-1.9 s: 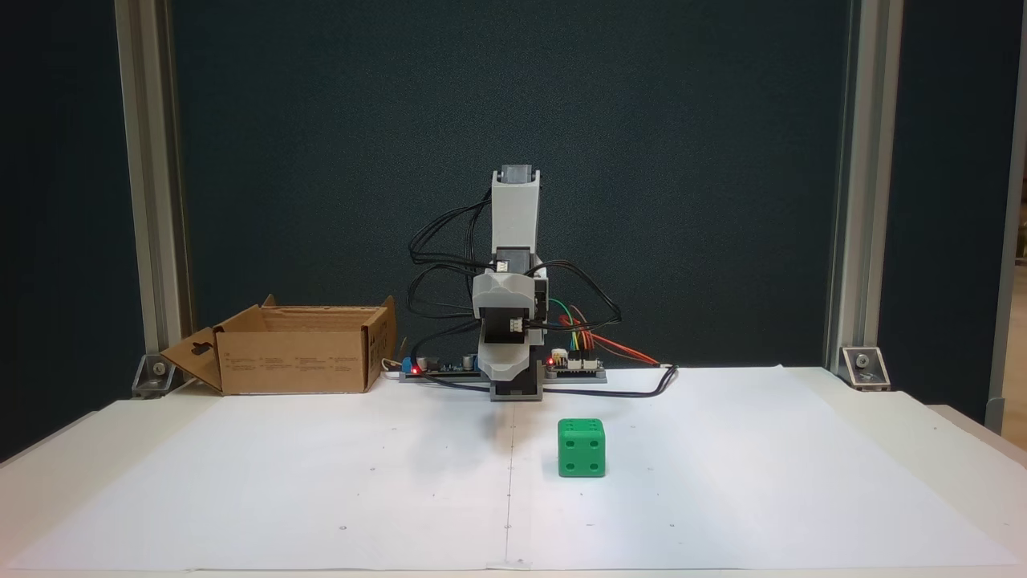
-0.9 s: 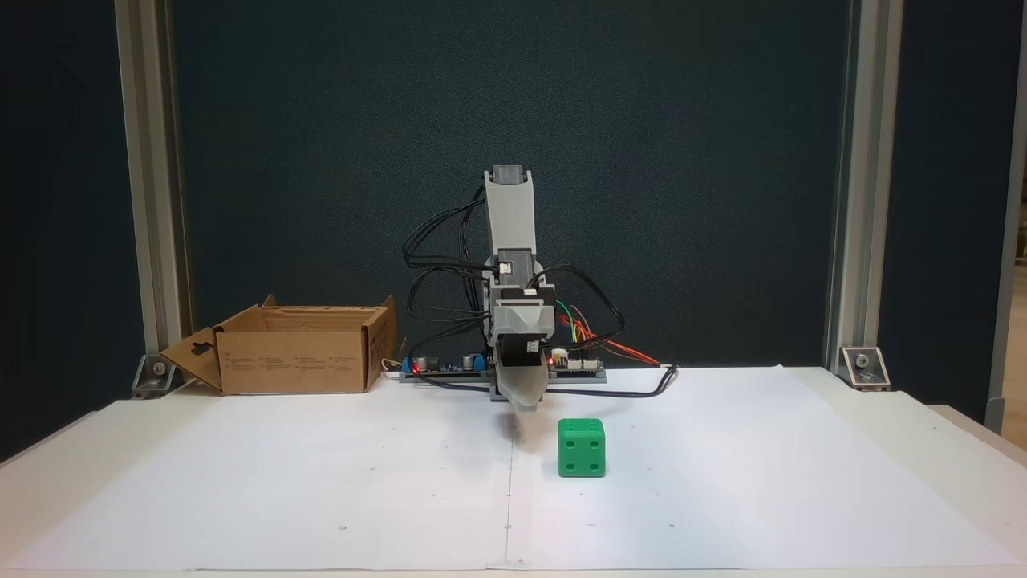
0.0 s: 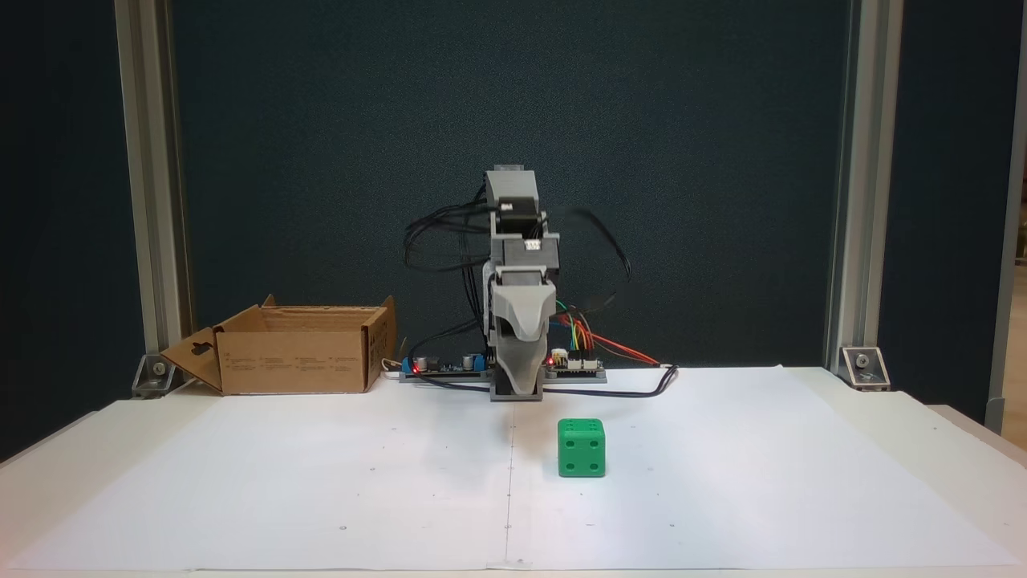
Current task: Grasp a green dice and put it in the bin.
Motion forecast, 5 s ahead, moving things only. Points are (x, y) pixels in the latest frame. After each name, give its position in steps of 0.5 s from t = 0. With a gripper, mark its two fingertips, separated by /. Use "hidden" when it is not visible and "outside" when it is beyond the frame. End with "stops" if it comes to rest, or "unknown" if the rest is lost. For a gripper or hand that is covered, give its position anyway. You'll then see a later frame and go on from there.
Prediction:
gripper: (532, 337)/(530, 378) (528, 311)/(530, 333) (542, 323)/(552, 323) (570, 348)/(576, 341) (579, 376)/(585, 365) (584, 390)/(589, 379) (582, 391)/(588, 379) (579, 395)/(586, 382) (581, 407)/(587, 391) (583, 420)/(588, 401) (583, 450)/(589, 425)

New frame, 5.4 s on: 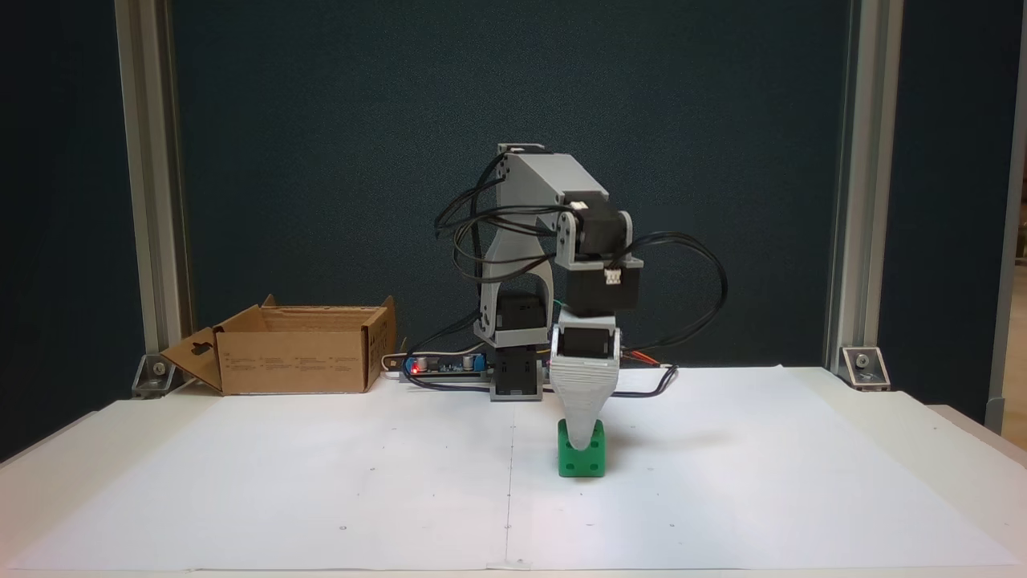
green dice: (581, 448) (581, 448) (581, 448) (581, 448) (581, 448) (581, 448) (576, 430) (567, 372) (517, 268) (357, 265) (320, 253)
gripper: (581, 460)/(587, 432) (579, 471)/(586, 441) (577, 483)/(585, 452) (576, 487)/(583, 456) (571, 494)/(580, 462) (570, 494)/(579, 463) (572, 483)/(577, 468) (559, 404)/(567, 394) (516, 298)/(531, 297) (313, 284)/(345, 286) (296, 263)/(324, 267)

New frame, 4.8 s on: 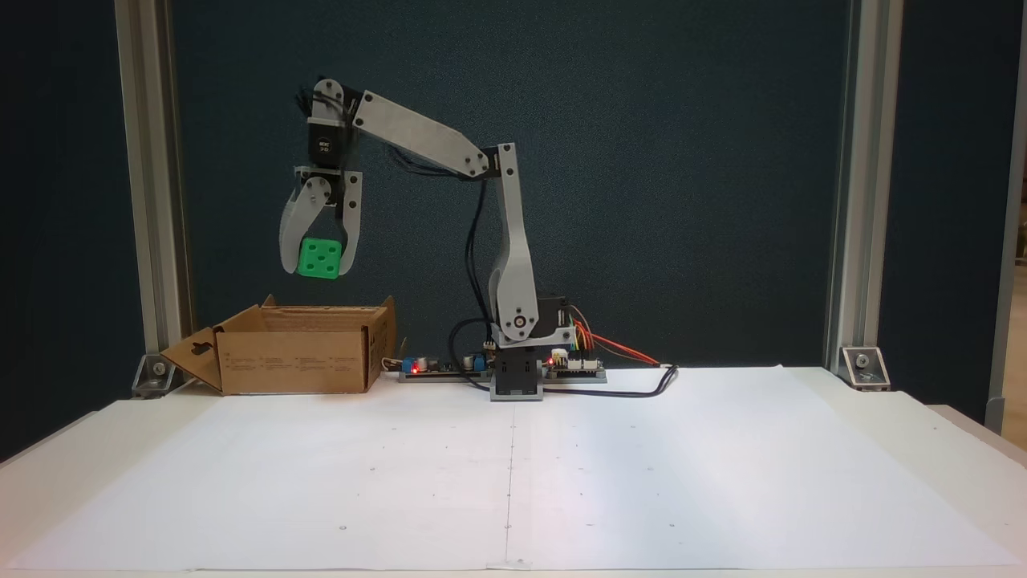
green dice: (319, 258) (313, 274) (300, 310) hidden hidden hidden hidden hidden hidden hidden hidden
gripper: (293, 270)/(322, 273) (288, 270)/(313, 277) (275, 312)/(299, 319) (264, 312)/(303, 322) (203, 190)/(255, 233) (415, 168)/(443, 226) (514, 256)/(521, 311) (513, 261)/(521, 326) (500, 231)/(508, 300) (497, 258)/(505, 325) (497, 266)/(505, 331)

